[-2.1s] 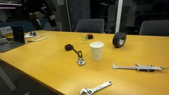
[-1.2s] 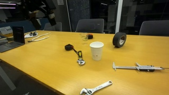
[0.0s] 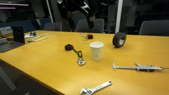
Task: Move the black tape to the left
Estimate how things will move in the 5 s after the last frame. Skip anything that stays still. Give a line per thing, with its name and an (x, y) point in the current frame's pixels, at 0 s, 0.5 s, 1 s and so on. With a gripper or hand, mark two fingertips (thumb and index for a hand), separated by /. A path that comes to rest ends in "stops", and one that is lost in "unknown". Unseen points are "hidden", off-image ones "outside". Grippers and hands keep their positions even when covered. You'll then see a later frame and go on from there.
white handheld controller: hidden hidden hidden (0, 30) (1, 25) (2, 24) (3, 25) (5, 26) (5, 28) (5, 29) (4, 29)
human hand: outside outside outside (2, 27)/(5, 30) (3, 23)/(7, 25) (6, 22)/(9, 25) (8, 24)/(12, 26) (11, 25)/(14, 27) (11, 26)/(14, 28) (11, 28)/(14, 30) (10, 29)/(12, 30)
gripper: (93, 28)/(75, 29) (124, 36)/(103, 35) (127, 32)/(109, 31) (128, 38)/(112, 36) (128, 34)/(114, 33) (127, 32)/(114, 31) (128, 37)/(116, 35) (127, 36)/(116, 34) (126, 36)/(115, 34) (124, 40)/(116, 38) (124, 41)/(118, 39)

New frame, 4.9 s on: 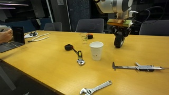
black tape roll: (119, 40) (120, 37) (111, 25) (84, 25) (56, 25) (42, 32) (37, 41) (36, 47) stops
gripper: (123, 41)/(117, 39) (125, 38)/(119, 37) (116, 23)/(109, 24) (88, 17)/(82, 17) (57, 22)/(51, 21) (45, 32)/(38, 31) (40, 42)/(33, 41) (40, 46)/(33, 46) (40, 45)/(33, 46) (42, 43)/(31, 43) (44, 38)/(33, 38)

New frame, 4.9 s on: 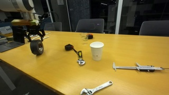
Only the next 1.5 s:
gripper: (42, 41)/(31, 41) (50, 24)/(39, 25) (48, 10)/(36, 14) (21, 10)/(14, 16)

